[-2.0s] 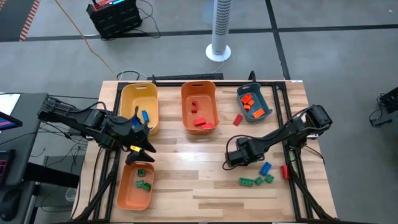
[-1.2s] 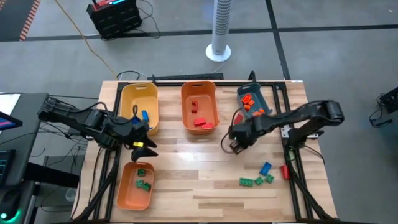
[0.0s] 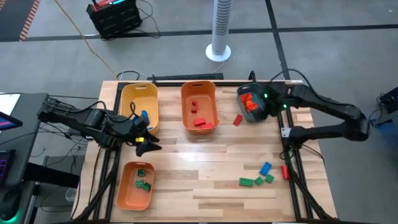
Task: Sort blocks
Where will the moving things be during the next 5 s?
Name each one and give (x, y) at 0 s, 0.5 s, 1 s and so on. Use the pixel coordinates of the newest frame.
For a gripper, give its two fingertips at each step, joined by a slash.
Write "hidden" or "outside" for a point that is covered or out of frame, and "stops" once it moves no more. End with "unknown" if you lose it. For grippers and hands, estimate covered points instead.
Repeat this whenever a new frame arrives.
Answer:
blue block: (266, 169) (266, 169) hidden hidden hidden hidden (215, 131) (193, 117) (181, 121) (179, 120) (172, 117)
robot's left gripper: (160, 141)/(162, 148) (160, 142)/(161, 150) (157, 150)/(157, 158) (156, 152)/(155, 160) (156, 153)/(154, 161) (154, 153)/(154, 161) (166, 140)/(166, 149) (183, 135)/(183, 145) (187, 120)/(187, 133) (187, 116)/(187, 127) (184, 118)/(184, 124)
robot's right gripper: (256, 116)/(264, 113) (261, 150)/(271, 148) (264, 166)/(275, 165) (259, 169)/(269, 170) (254, 164)/(264, 163) (247, 155)/(250, 154) (213, 133)/(214, 130) (193, 116)/(194, 112) (180, 122)/(180, 118) (179, 124)/(179, 119) (182, 122)/(183, 111)

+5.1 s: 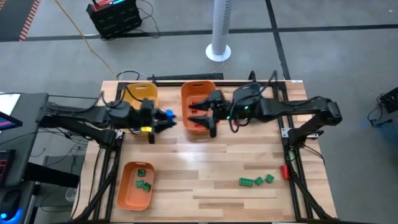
blue block: (170, 116) (130, 112) (154, 118) (153, 114) (153, 114) (153, 114) (153, 114) (153, 114) (153, 114) hidden hidden
long green block: (246, 182) (246, 182) (246, 182) (246, 182) hidden hidden hidden hidden (198, 133) (183, 118) (178, 119)
robot's left gripper: (178, 117)/(178, 122) (131, 113)/(136, 116) (132, 121)/(137, 125) (143, 113)/(148, 117) (145, 116)/(148, 121) (144, 118)/(148, 122) (143, 118)/(147, 123) (151, 118)/(153, 124) (167, 120)/(167, 127) (183, 121)/(182, 132) (187, 120)/(186, 130)
robot's right gripper: (188, 119)/(189, 108) (210, 120)/(215, 111) (218, 140)/(224, 131) (237, 175)/(242, 164) (243, 193)/(246, 181) (243, 188)/(246, 177) (244, 186)/(245, 176) (230, 173)/(231, 170) (192, 127)/(194, 124) (182, 115)/(183, 111) (177, 119)/(179, 115)

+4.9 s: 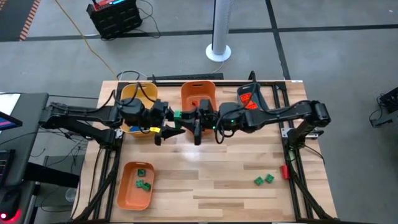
long green block: (178, 119) (178, 119) (150, 137) (130, 161) hidden (141, 178) stops
small green block: (259, 181) (259, 181) (259, 181) (259, 181) (259, 181) (259, 181) hidden hidden hidden hidden (189, 141)
robot's left gripper: (187, 119)/(186, 130) (186, 119)/(186, 124) (153, 147)/(152, 151) (130, 169)/(130, 174) (135, 180)/(136, 186) (135, 178)/(136, 184) (131, 185)/(132, 192) (134, 186)/(133, 193) (138, 172)/(138, 178) (155, 143)/(155, 152) (171, 137)/(171, 149)
robot's right gripper: (177, 119)/(178, 115) (177, 121)/(179, 115) (200, 127)/(203, 117) (211, 137)/(217, 129) (213, 137)/(220, 130) (244, 164)/(251, 156) (255, 182)/(263, 175) (256, 186)/(263, 179) (255, 185)/(259, 181) (218, 164)/(220, 161) (185, 144)/(186, 143)

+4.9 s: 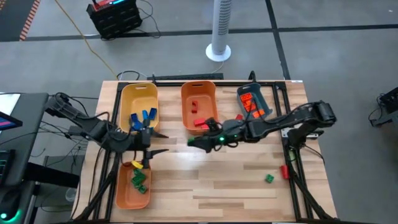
small green block: (191, 141) (182, 141) (172, 141) (160, 139) (138, 161) (132, 177) (132, 178) (131, 182) (129, 186) stops
robot's left gripper: (168, 138)/(168, 149) (175, 134)/(175, 151) (180, 136)/(180, 148) (172, 136)/(172, 143) (145, 164)/(143, 170) (133, 176)/(132, 182) (133, 176)/(132, 182) (129, 179)/(126, 189) (128, 175)/(125, 184) (131, 167)/(128, 177) (132, 166)/(129, 176)
robot's right gripper: (190, 143)/(191, 142) (174, 144)/(175, 142) (169, 144)/(170, 143) (171, 148)/(172, 145) (196, 151)/(200, 145) (224, 149)/(229, 141) (223, 148)/(230, 141) (256, 162)/(263, 153) (272, 179)/(277, 170) (270, 183)/(276, 174) (268, 181)/(274, 173)

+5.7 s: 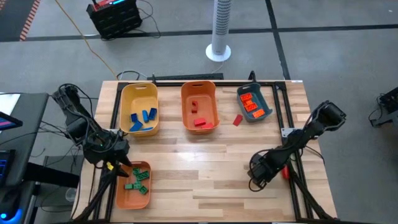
small green block: hidden (205, 159) (193, 153) (182, 148) (182, 147) (177, 149) (154, 158) (135, 173) (137, 178) (142, 182) (142, 182)
robot's left gripper: (131, 167)/(128, 177) (156, 145)/(155, 158) (174, 136)/(175, 150) (181, 144)/(180, 157) (189, 143)/(188, 156) (190, 144)/(190, 151) (159, 159)/(157, 165) (135, 175)/(134, 181) (135, 178)/(135, 186) (131, 184)/(130, 193) (142, 172)/(140, 179)
robot's right gripper: (267, 179)/(270, 176) (214, 166)/(217, 164) (188, 146)/(189, 145) (181, 145)/(182, 144) (180, 143)/(181, 143) (180, 143)/(181, 143) (200, 149)/(204, 146) (227, 157)/(233, 152) (235, 158)/(241, 152) (250, 150)/(258, 145) (272, 172)/(277, 165)

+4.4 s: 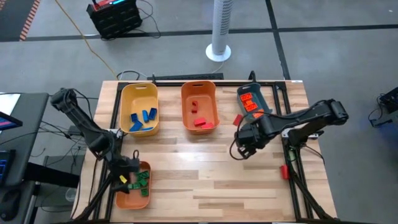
red block: (285, 172) (285, 172) (285, 172) (285, 172) hidden hidden hidden hidden hidden hidden (204, 108)
robot's left gripper: (129, 185)/(128, 194) (141, 174)/(139, 182) (145, 168)/(143, 176) (145, 168)/(144, 175) (145, 168)/(143, 176) (145, 168)/(143, 176) (145, 167)/(144, 175) (145, 167)/(145, 174) (145, 167)/(145, 174) (146, 166)/(146, 173) (148, 163)/(149, 170)
robot's right gripper: (251, 151)/(258, 145) (268, 167)/(274, 160) (281, 179)/(284, 170) (285, 184)/(287, 174) (273, 185)/(276, 177) (269, 170)/(273, 161) (262, 151)/(261, 142) (254, 143)/(251, 135) (246, 143)/(245, 140) (218, 142)/(218, 138) (198, 114)/(200, 112)

